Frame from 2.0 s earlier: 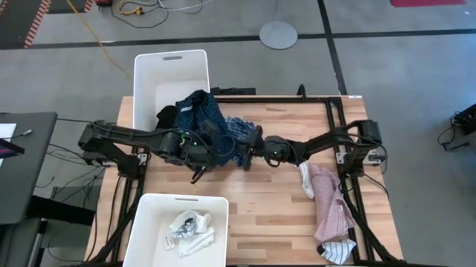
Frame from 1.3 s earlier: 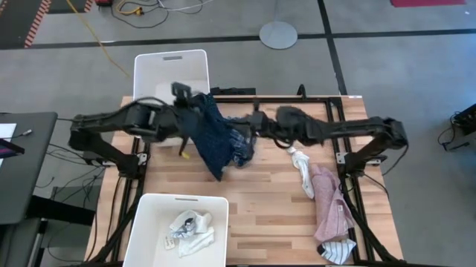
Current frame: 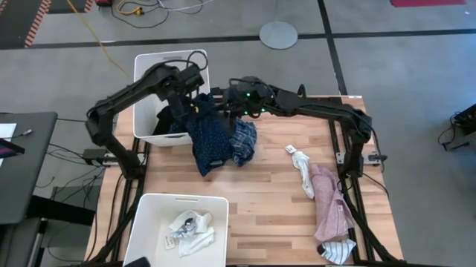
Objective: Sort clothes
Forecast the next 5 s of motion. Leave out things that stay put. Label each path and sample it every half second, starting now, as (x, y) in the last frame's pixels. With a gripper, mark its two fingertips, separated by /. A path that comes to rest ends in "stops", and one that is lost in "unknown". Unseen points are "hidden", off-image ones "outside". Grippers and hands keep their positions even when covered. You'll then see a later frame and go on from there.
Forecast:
navy dotted shirt: (206, 133) (206, 133) (206, 133) (206, 133) (206, 132) (206, 128) (205, 124) (204, 122) (199, 118) (187, 104) (184, 111)
robot's left gripper: (174, 94)/(174, 94) (178, 93)/(181, 99) (180, 95)/(183, 107) (186, 112)/(187, 125) (189, 124)/(188, 138) (190, 127)/(189, 141) (205, 121)/(207, 135) (213, 115)/(214, 127) (205, 103)/(205, 103) (172, 66)/(172, 66) (173, 86)/(173, 87)
robot's right gripper: (213, 114)/(215, 108) (226, 141)/(228, 129) (224, 139)/(226, 127) (220, 140)/(223, 129) (221, 136)/(221, 136) (220, 124)/(220, 124) (212, 121)/(212, 121) (211, 128)/(211, 128) (216, 135)/(216, 131) (224, 144)/(224, 135) (228, 158)/(228, 149)

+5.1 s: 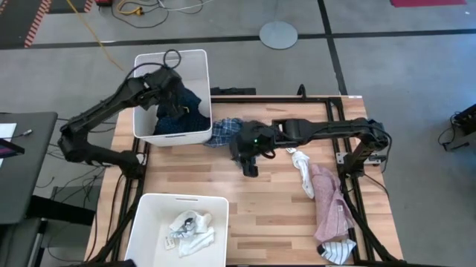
robot's left gripper: (175, 93)/(175, 94) (178, 97)/(183, 106) (174, 87)/(180, 99) (171, 97)/(172, 112) (175, 115)/(174, 127) (188, 125)/(188, 134) (197, 126)/(198, 135) (204, 132)/(208, 138) stops
robot's right gripper: (231, 160)/(231, 151) (247, 173)/(248, 164) (260, 181)/(261, 172) (269, 182)/(270, 173) (279, 182)/(281, 173) (281, 181)/(283, 172) (283, 180)/(286, 171) (286, 184)/(288, 175) (295, 193)/(297, 183) (302, 203)/(304, 194) (306, 211)/(309, 202)

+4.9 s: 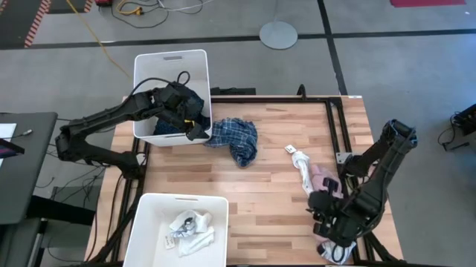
pink shirt: (330, 204) (330, 204) (330, 204) (330, 204) (330, 203) (329, 201) (328, 200) (327, 198) (325, 197) (320, 193) (315, 189)
robot's right gripper: (306, 209)/(308, 200) (307, 221)/(310, 207) (311, 227)/(314, 212) (332, 222)/(339, 208) (326, 217)/(339, 210) (322, 211)/(334, 205) (320, 208)/(330, 203) (323, 206)/(324, 206) (322, 204)/(322, 204) (324, 203)/(324, 202) (326, 194)/(326, 194)

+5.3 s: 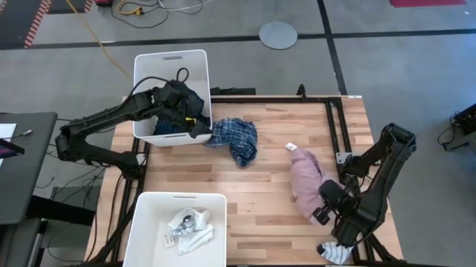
pink shirt: (312, 186) (298, 178) (281, 160) (248, 138) (230, 136) (217, 124) (204, 112) (192, 101) (186, 94) (181, 87) (178, 86)
robot's left gripper: (208, 127)/(213, 132) (215, 124)/(216, 133) (215, 122)/(211, 136) (211, 129)/(205, 149) (220, 123)/(214, 148) (224, 125)/(222, 141) (209, 113)/(210, 115) (188, 93)/(188, 94) (171, 86)/(172, 87) (157, 79)/(158, 80) (170, 80)/(171, 81)
robot's right gripper: (321, 191)/(321, 191) (309, 183)/(309, 183) (295, 167)/(295, 167) (268, 146)/(268, 146) (248, 137)/(248, 137) (238, 127)/(238, 127) (220, 111)/(220, 111) (202, 98)/(202, 97) (196, 95)/(197, 91) (207, 105)/(208, 96) (213, 120)/(213, 112)

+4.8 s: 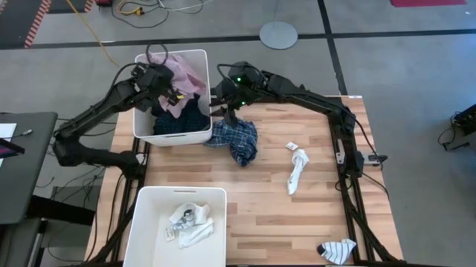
navy dotted shirt: (180, 115) (180, 117) (181, 119) (181, 126) stops
pink shirt: (177, 83) (180, 91) (183, 99) (183, 102) (185, 102) (185, 99) stops
white plastic bin: (173, 98) (173, 99) (173, 101) (173, 106) (176, 108) stops
robot's left gripper: (164, 75)/(165, 76) (174, 86)/(175, 87) (176, 98)/(177, 99) (175, 107)/(176, 108) (181, 103)/(184, 107) (173, 82)/(182, 92) (162, 96)/(167, 109) (176, 123)/(175, 138) (199, 166)/(192, 183) (205, 205)/(195, 222) (205, 215)/(195, 232)
robot's right gripper: (210, 114)/(211, 105) (218, 133)/(217, 124) (219, 144)/(217, 136) (220, 146)/(218, 137) (220, 147)/(219, 139) (224, 145)/(223, 137) (247, 136)/(246, 126) (276, 149)/(275, 139) (288, 169)/(284, 158) (309, 189)/(302, 176) (305, 189)/(301, 177)

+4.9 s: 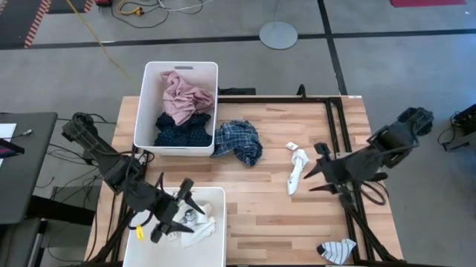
white sock with tag: (297, 171) (297, 171) (297, 171) (297, 171) (297, 171) (292, 171) (279, 172) (266, 174) (259, 176) (250, 182) (239, 187)
robot's left gripper: (204, 215)/(194, 232) (207, 212)/(197, 229) (207, 211)/(197, 227) (208, 210)/(199, 227) (208, 210)/(199, 227) (208, 210)/(199, 226) (209, 208)/(200, 225) (210, 205)/(203, 222) (220, 192)/(214, 210) (229, 173)/(226, 192) (242, 174)/(239, 192)
robot's right gripper: (309, 191)/(304, 179) (298, 182)/(299, 173) (295, 182)/(297, 173) (292, 181)/(294, 173) (291, 181)/(293, 175) (292, 179)/(292, 179) (289, 178)/(289, 178) (275, 175)/(275, 175) (269, 173)/(269, 173) (258, 178)/(258, 178) (239, 186)/(239, 186)

